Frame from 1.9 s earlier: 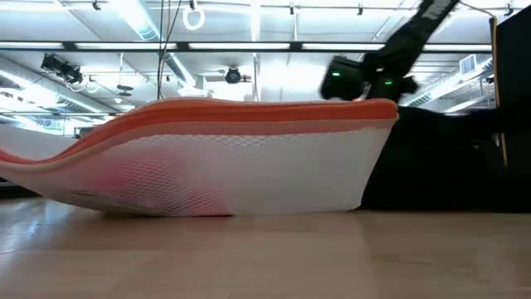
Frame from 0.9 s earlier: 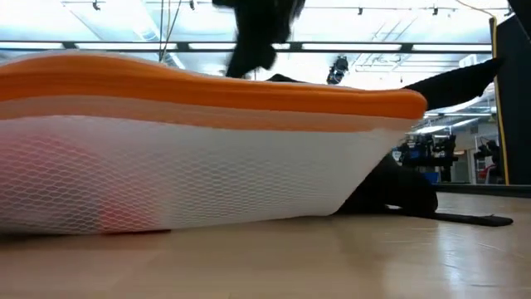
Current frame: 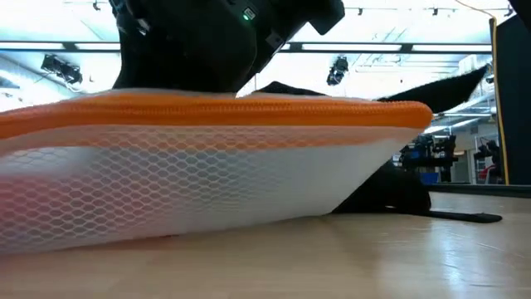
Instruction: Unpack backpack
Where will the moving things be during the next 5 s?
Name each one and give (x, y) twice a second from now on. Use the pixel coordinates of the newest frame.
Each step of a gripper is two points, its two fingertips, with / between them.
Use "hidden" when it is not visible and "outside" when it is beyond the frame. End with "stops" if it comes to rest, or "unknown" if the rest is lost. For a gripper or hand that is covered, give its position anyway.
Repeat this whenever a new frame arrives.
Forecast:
white mesh pouch with orange zipper: (162, 166) (175, 175) (181, 198) (178, 224) (178, 224) (208, 221) (219, 223) (224, 226) (227, 225) (232, 224) (238, 214)
black backpack: (282, 156) (290, 155) (295, 155) (295, 155) (295, 155) (295, 155) (306, 156) (319, 158) (319, 158) (319, 158) (313, 158)
robot's right gripper: (95, 231)/(126, 213) (106, 235)/(106, 235) outside outside (194, 154)/(170, 150) (230, 197)/(201, 178) (379, 184)/(324, 161) (489, 154)/(401, 110) (493, 69)/(466, 47) outside/(503, 128) (418, 280)/(382, 251)

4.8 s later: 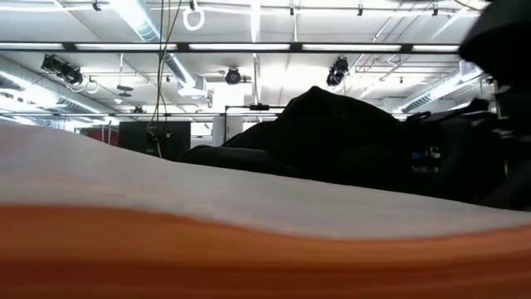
white mesh pouch with orange zipper: (236, 224) (241, 199) (236, 187) (233, 196) (228, 200) (222, 200) (220, 198) (224, 169) (233, 93) (243, 17) (276, 32)
black backpack: (318, 158) (305, 158) (300, 158) (300, 158) (299, 158) (299, 159) (297, 159) (291, 159) (283, 159) (275, 159) (277, 160)
robot's right gripper: (469, 268)/(427, 243) (374, 248)/(345, 226) (349, 237)/(329, 220) (343, 236)/(325, 220) (331, 231)/(319, 218) (328, 230)/(316, 217) (318, 223)/(310, 215) (315, 211)/(306, 207) outside outside (274, 42)/(277, 41)

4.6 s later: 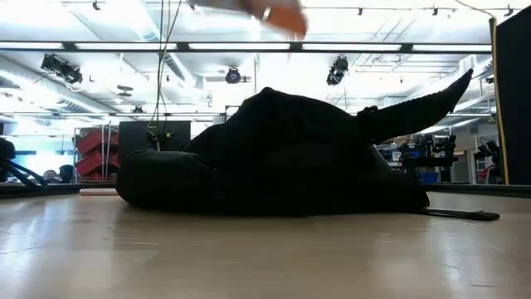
white mesh pouch with orange zipper: (245, 2) (284, 40) (309, 72) (275, 76) (290, 91) (304, 105) (305, 102) (313, 117) (316, 116) (317, 109) (308, 111)
black backpack: (274, 159) (277, 160) (282, 160) (290, 160) (303, 161) (316, 161) (317, 161) (320, 160) (325, 161) (329, 162) (330, 162)
robot's left gripper: outside (265, 8)/(265, 8) (309, 50)/(309, 50) (257, 60)/(257, 60) (293, 69)/(293, 69) (317, 110)/(316, 109) (336, 74)/(330, 68) (284, 73)/(275, 69) (283, 62)/(276, 53) (291, 94)/(288, 91) (242, 87)/(242, 85)
robot's right gripper: outside (287, 52)/(290, 50) (330, 53)/(331, 53) (357, 107)/(355, 106) (347, 138)/(344, 138) (365, 121)/(360, 121) (338, 6)/(333, 18) (322, 119)/(324, 118) (354, 126)/(357, 124) (357, 94)/(360, 94) (301, 41)/(301, 47)

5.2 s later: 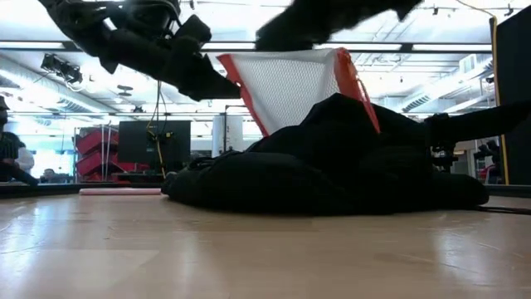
white mesh pouch with orange zipper: (303, 112) (328, 126) (357, 123) (365, 133) (365, 133) (365, 133) (362, 132) (360, 129) (359, 129) stops
black backpack: (330, 162) (335, 162) (353, 163) (354, 164) (354, 164) (354, 164) (354, 163) (351, 163) (350, 162) stops
robot's left gripper: (242, 94)/(242, 92) (247, 100)/(246, 98) (248, 100)/(247, 99) (266, 130)/(265, 129) (305, 141)/(300, 140) (298, 151)/(295, 151) (282, 159)/(279, 158) (273, 178)/(269, 175) (274, 166)/(272, 164) (254, 171)/(250, 164) (255, 154)/(250, 145)
robot's right gripper: (256, 40)/(256, 46) (292, 123)/(294, 118) (332, 113)/(334, 109) (359, 139)/(361, 135) (358, 141)/(360, 138) (357, 141)/(359, 139) (352, 140)/(354, 139) (349, 139)/(351, 138) (348, 139)/(350, 137) stops

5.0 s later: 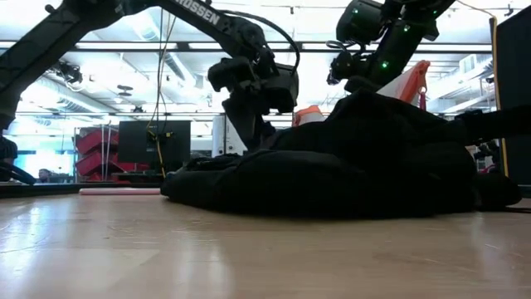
white mesh pouch with orange zipper: (358, 125) (358, 125) (358, 125) (358, 125) (360, 125) (361, 125) (362, 125) (348, 116) (311, 104) (306, 101) (307, 120)
black backpack: (346, 163) (346, 163) (346, 163) (346, 163) (347, 163) (348, 163) (344, 163) (313, 159) (270, 156) (268, 154) (291, 154)
robot's left gripper: (255, 154)/(250, 145) (261, 165)/(257, 159) (264, 162)/(259, 155) (263, 167)/(259, 162) (260, 182)/(256, 176) (250, 174)/(246, 165) (252, 181)/(250, 179) (212, 107)/(212, 107) (176, 28)/(176, 28) (186, 4)/(186, 4) outside
robot's right gripper: (344, 137)/(346, 136) (344, 136)/(345, 135) (343, 136)/(345, 135) (342, 136)/(344, 135) (342, 136)/(344, 135) (342, 135)/(343, 135) (340, 134)/(341, 134) (348, 139)/(349, 138) (341, 124)/(341, 124) (269, 55)/(269, 56) (288, 166)/(288, 166)

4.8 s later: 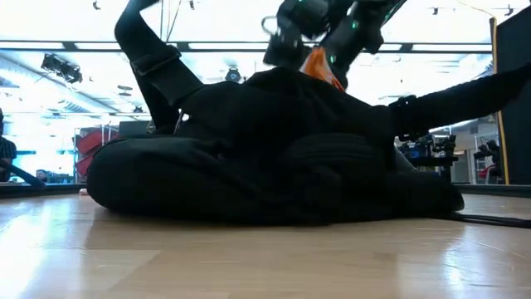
black backpack: (270, 154) (324, 154) (341, 159) (350, 160) (350, 160) (348, 160) (345, 161) (356, 163) (377, 166) stops
robot's left gripper: outside outside (91, 80)/(91, 80) (141, 55)/(139, 51) (196, 55)/(197, 38) (273, 134)/(281, 127) (273, 184)/(284, 183) (251, 183)/(251, 183) (219, 116)/(219, 116) (160, 128)/(160, 128) (161, 154)/(163, 155)
robot's right gripper: (269, 143)/(269, 143) (325, 166)/(325, 166) (339, 183)/(339, 183) (351, 192)/(351, 192) (347, 192)/(347, 192) (340, 191)/(340, 191) (334, 189)/(334, 189) (354, 175)/(354, 175) (362, 174)/(362, 174) (352, 173)/(352, 173) (337, 169)/(337, 169)

